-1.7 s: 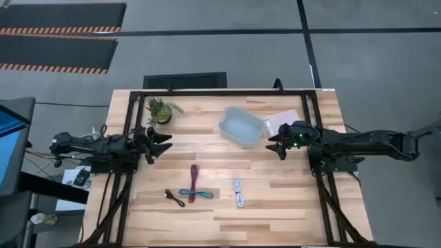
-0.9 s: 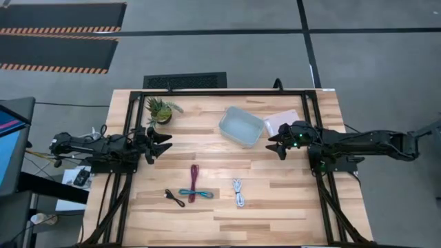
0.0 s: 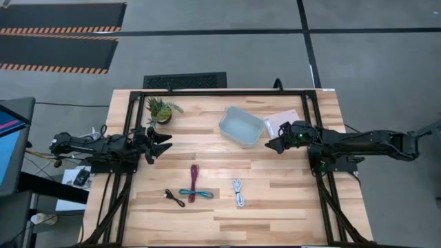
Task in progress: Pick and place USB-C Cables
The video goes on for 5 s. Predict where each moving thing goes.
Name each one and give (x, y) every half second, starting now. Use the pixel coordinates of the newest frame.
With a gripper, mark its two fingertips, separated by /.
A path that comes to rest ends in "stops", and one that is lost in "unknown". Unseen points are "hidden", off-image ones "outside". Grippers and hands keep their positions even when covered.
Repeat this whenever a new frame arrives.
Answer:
robot's left gripper: (172, 137)/(172, 144) (172, 137)/(172, 144) (172, 136)/(172, 144) (171, 134)/(172, 141) (167, 137)/(163, 144) (167, 135)/(163, 143) (173, 136)/(171, 144) (173, 134)/(171, 142) (177, 147)/(176, 155) (179, 173)/(179, 183) (177, 188)/(173, 199)
robot's right gripper: (264, 145)/(269, 142) (264, 143)/(269, 141) (265, 143)/(270, 141) (264, 142)/(269, 141) (267, 132)/(261, 131) (250, 157)/(256, 152) (242, 187)/(253, 182) (238, 191)/(249, 186) stops

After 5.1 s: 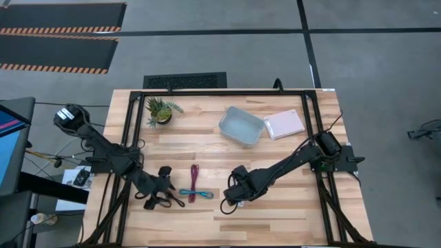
black coiled cable: (174, 198) (175, 198) (176, 198) (172, 194) (171, 186) (174, 176) (175, 159) (179, 141) (191, 120) (208, 106) (216, 103)
robot's left gripper: (175, 191)/(171, 201) (176, 192)/(171, 203) (173, 197)/(173, 198) (169, 196)/(169, 196) (169, 186)/(169, 186) (172, 177)/(172, 177) (176, 162)/(176, 162) (180, 145)/(180, 145) (191, 121)/(191, 121) (206, 106)/(206, 106) (218, 102)/(218, 102)
robot's right gripper: (237, 190)/(248, 185) (236, 191)/(247, 185) (235, 191)/(246, 186) (235, 191)/(246, 186) (216, 183)/(225, 176) (194, 163)/(201, 152) (213, 137)/(219, 123) (257, 122)/(265, 112) (246, 121)/(253, 112) (235, 112)/(239, 102) (231, 109)/(235, 98)

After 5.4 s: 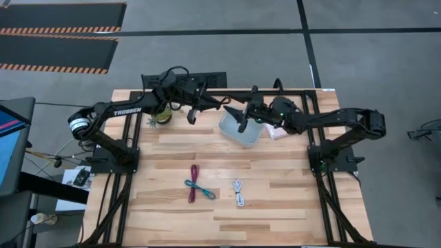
black coiled cable: (221, 103) (221, 102) (222, 102) (223, 101) (227, 95) (235, 98) hidden hidden hidden hidden hidden
robot's left gripper: (220, 103)/(220, 104) (220, 103)/(220, 103) (221, 103)/(221, 104) (221, 103)/(221, 103) (222, 101)/(222, 103) (219, 110)/(218, 117) (210, 118)/(210, 124) (209, 117)/(209, 124) (207, 117)/(208, 124) (206, 117)/(207, 124) (203, 117)/(204, 124)
robot's right gripper: (223, 107)/(227, 96) (219, 106)/(223, 95) (220, 104)/(224, 93) (221, 100)/(222, 99) (223, 97)/(223, 97) (234, 92)/(234, 92) (236, 114)/(236, 114) (239, 125)/(239, 125) stops

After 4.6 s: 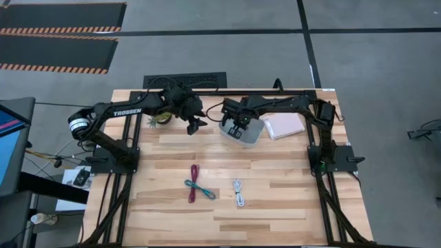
teal coiled cable: (200, 189) (200, 189) (200, 189) (200, 189) (200, 189) (200, 189) (200, 189) (200, 189) (199, 190) (200, 184) (200, 158)
robot's left gripper: (206, 117)/(207, 124) (203, 117)/(204, 124) (203, 117)/(204, 124) (199, 120)/(200, 127) (181, 150)/(179, 159) (188, 168)/(185, 178) (193, 179)/(189, 187) (194, 184)/(190, 190) (192, 187)/(191, 189) (193, 182)/(192, 183) (197, 157)/(197, 159)
robot's right gripper: (239, 124)/(239, 124) (239, 126)/(239, 125) (238, 127)/(240, 124) (238, 118)/(243, 111) (250, 118)/(255, 111) (248, 131)/(252, 123) (245, 136)/(249, 128) stops

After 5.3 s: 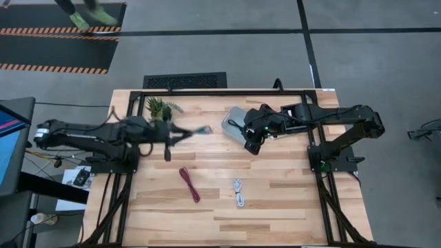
teal coiled cable: (196, 132) (198, 118) (200, 105) (211, 99) (222, 93) (226, 93) (229, 93) (232, 93) (232, 92) (233, 91) (242, 86)
robot's left gripper: (192, 133)/(192, 135) (184, 114)/(184, 116) (199, 108)/(199, 110) (210, 102)/(210, 103) (222, 99)/(222, 100) (225, 98)/(224, 100) (225, 98)/(225, 99) (230, 100)/(230, 102) (230, 98)/(230, 100) (231, 97)/(231, 98) (226, 106)/(226, 111)
robot's right gripper: (242, 134)/(245, 127) (234, 117)/(237, 110) (249, 112)/(251, 107) (239, 109)/(243, 101) (228, 101)/(231, 92) (226, 96)/(229, 86) (225, 97)/(228, 87) (225, 97)/(228, 88) (226, 94)/(227, 90) (227, 93)/(227, 92) (235, 86)/(236, 86)

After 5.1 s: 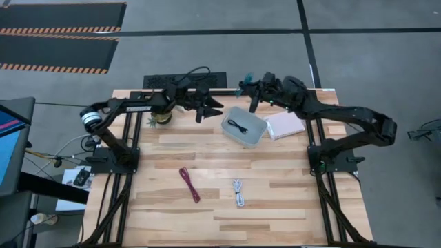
teal coiled cable: (244, 85) (251, 97) (247, 114) hidden hidden hidden (246, 123) stops
robot's left gripper: (224, 107)/(223, 113) (206, 101)/(207, 109) (200, 101)/(202, 108) (199, 102)/(201, 110) (198, 103)/(200, 110) (198, 103)/(200, 110) (197, 103)/(200, 110) (192, 129)/(191, 137) (193, 169)/(188, 178) (222, 174)/(216, 182) (239, 182)/(232, 189)
robot's right gripper: (239, 85)/(239, 85) (247, 101)/(247, 100) (244, 119)/(245, 119) (242, 126)/(242, 125) (246, 127)/(246, 127) (245, 129)/(246, 128) (243, 129)/(246, 125) (239, 122)/(244, 116) (240, 125)/(245, 118) (245, 130)/(249, 123) (248, 129)/(252, 122)

